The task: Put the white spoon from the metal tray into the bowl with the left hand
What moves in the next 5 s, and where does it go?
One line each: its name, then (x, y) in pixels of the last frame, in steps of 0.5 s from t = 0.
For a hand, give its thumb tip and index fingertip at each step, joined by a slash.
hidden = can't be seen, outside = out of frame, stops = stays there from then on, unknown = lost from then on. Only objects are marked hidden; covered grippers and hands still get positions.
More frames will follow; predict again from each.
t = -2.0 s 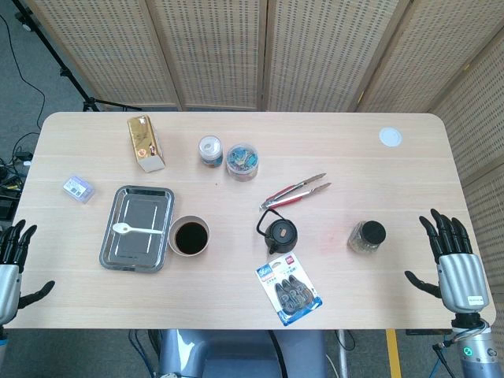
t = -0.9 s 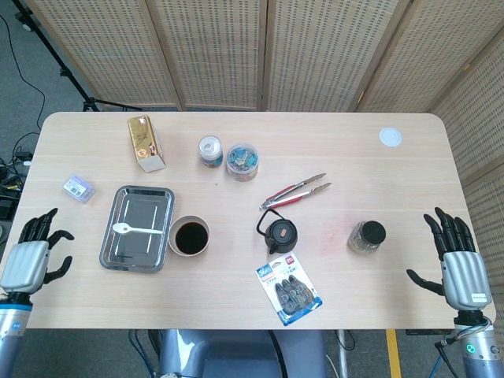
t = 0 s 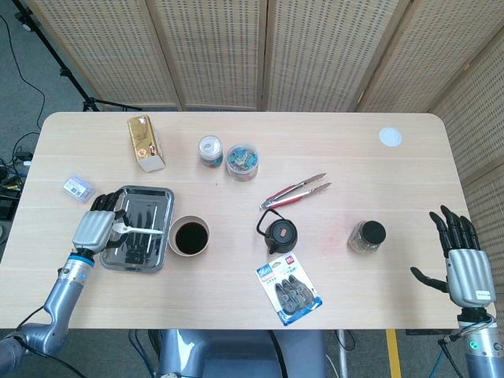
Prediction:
white plastic spoon: (136, 230) (136, 230) (136, 230) (136, 230) (136, 230) (136, 230) (137, 230) (138, 227) (135, 224) (139, 219) (156, 220)
left robot hand: (126, 235)/(128, 224) (141, 233)/(143, 223) (151, 234)/(153, 225) (155, 235)/(156, 226) (157, 234)/(157, 227) (157, 234)/(158, 228) (157, 234)/(157, 228) (156, 234)/(157, 228) (154, 231)/(156, 224) (159, 225)/(161, 220) (175, 228)/(176, 222)
right robot hand: (411, 268)/(430, 213) (413, 268)/(434, 213) (416, 268)/(437, 211) stops

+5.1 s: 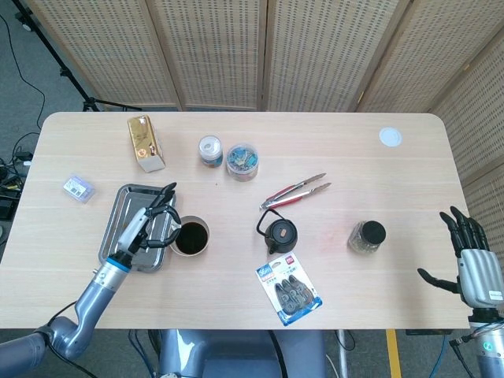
white plastic spoon: (159, 220) (178, 226) (187, 231) (187, 230) (188, 229) (197, 231) (198, 237) (191, 234) (196, 230) (198, 237) (188, 232)
left robot hand: (178, 229)/(179, 223) (192, 230)/(192, 224) (198, 230)/(198, 224) (196, 227)/(195, 222) (197, 226)/(197, 221) (206, 230)/(207, 225) (207, 237)/(207, 232) (198, 234)/(198, 228) (204, 229)/(203, 223) (206, 237)/(205, 232) (195, 230)/(195, 224)

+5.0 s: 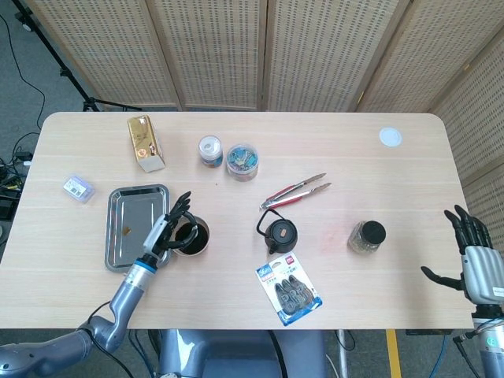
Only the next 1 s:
white plastic spoon: (188, 232) (197, 234) (203, 233)
left robot hand: (195, 230)/(195, 224) (204, 234)/(204, 228) (205, 246)/(199, 203)

